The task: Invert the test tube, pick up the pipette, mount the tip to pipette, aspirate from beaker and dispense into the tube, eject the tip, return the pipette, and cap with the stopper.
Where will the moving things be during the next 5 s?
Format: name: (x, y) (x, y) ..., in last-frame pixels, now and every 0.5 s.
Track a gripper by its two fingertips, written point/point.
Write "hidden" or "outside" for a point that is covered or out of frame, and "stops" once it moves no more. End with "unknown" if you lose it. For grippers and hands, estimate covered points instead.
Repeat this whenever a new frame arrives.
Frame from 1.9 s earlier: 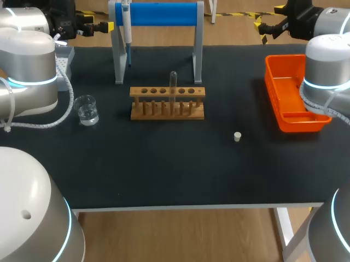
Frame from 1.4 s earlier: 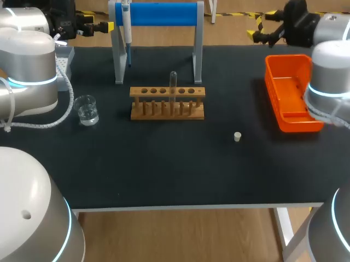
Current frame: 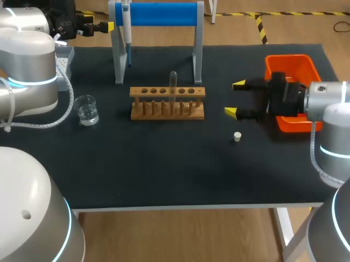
robot's left gripper: (94, 18)/(112, 24) (103, 29)/(120, 38) (114, 64)/(131, 82) (114, 85)/(131, 103) stops
robot's right gripper: (224, 109)/(231, 88) (224, 109)/(231, 88) (224, 109)/(231, 88) (224, 109)/(231, 88) (224, 109)/(231, 88) (215, 101)/(219, 80) (198, 93)/(199, 73) (184, 89)/(182, 72) (175, 88)/(174, 76) (171, 89)/(169, 79) (168, 89)/(166, 80)

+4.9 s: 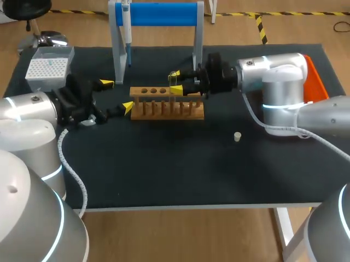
clear glass test tube: (173, 92) (173, 92) (172, 92) (171, 90) (171, 88) (171, 85) (171, 81) (171, 77) (172, 71) (177, 68) (185, 68)
robot's right gripper: (168, 89)/(167, 80) (166, 86)/(166, 82) (166, 85)/(166, 81) (165, 83)/(164, 79) (164, 81)/(163, 77) (164, 79)/(164, 75) (164, 73)/(164, 70) (164, 69)/(164, 66) (163, 62)/(163, 58) (171, 54)/(171, 50) (178, 54)/(178, 50)

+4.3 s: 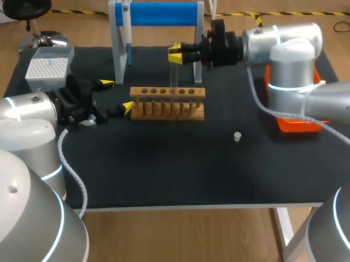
clear glass test tube: (174, 68) (182, 68) (190, 69) (193, 73) (195, 76) stops
robot's left gripper: (114, 85)/(131, 102) (114, 85)/(131, 102) (114, 85)/(131, 102) (114, 85)/(131, 102) (114, 85)/(131, 102) (114, 85)/(131, 102) (114, 85)/(131, 102) (120, 77)/(136, 100) (124, 74)/(138, 102) (138, 72)/(149, 102) (161, 73)/(162, 98)
robot's right gripper: (167, 57)/(166, 53) (178, 54)/(178, 50) (183, 53)/(182, 51) (185, 49)/(184, 50) (186, 53)/(185, 57) (185, 56)/(185, 62) stops

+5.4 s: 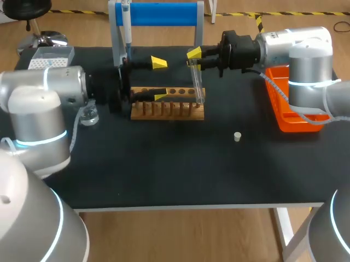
robot's left gripper: (167, 67)/(168, 91) (180, 75)/(179, 98) (199, 77)/(196, 101) (205, 76)/(202, 97) (206, 77)/(203, 97) (205, 84)/(204, 90) stops
robot's right gripper: (185, 57)/(185, 62) (185, 57)/(185, 62) (185, 57)/(185, 62) (185, 57)/(185, 62) (185, 57)/(185, 62) (185, 56)/(185, 62) (185, 52)/(185, 66) (185, 47)/(185, 71) (210, 57)/(210, 71) (216, 64)/(220, 74) (208, 85)/(217, 84)

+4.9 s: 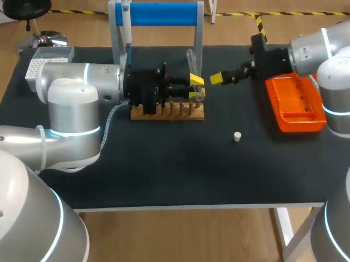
clear glass test tube: (195, 75) (195, 75) (195, 75) (195, 75) (195, 75) (194, 75) (183, 73) (179, 68) (177, 60) stops
robot's left gripper: (204, 85)/(203, 90) (204, 85)/(203, 90) (204, 85)/(203, 90) (204, 85)/(203, 90) (204, 85)/(203, 90) (204, 85)/(203, 90) (189, 69)/(189, 75) (187, 59)/(188, 66) (184, 46)/(185, 52) (183, 39)/(184, 44) (184, 43)/(185, 48)
robot's right gripper: (210, 80)/(218, 82) (205, 98)/(216, 86) (201, 97)/(211, 84) (198, 101)/(209, 87) (195, 106)/(206, 92) stops

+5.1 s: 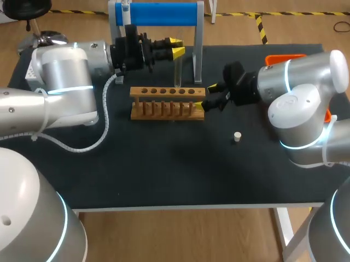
clear glass test tube: (178, 59) (178, 59) (178, 59) (178, 59) (178, 59) (178, 59) (178, 60) (178, 61) (177, 63) (175, 65) (175, 65)
robot's left gripper: (184, 43)/(185, 48) (184, 43)/(185, 48) (184, 43)/(185, 48) (184, 43)/(185, 48) (184, 43)/(185, 48) (184, 43)/(185, 48) (184, 44)/(185, 49) (184, 46)/(185, 50) (181, 48)/(183, 52) (180, 49)/(182, 53) (179, 51)/(180, 54)
robot's right gripper: (195, 105)/(206, 91) (194, 108)/(205, 91) (196, 115)/(208, 98) (195, 116)/(207, 100) stops

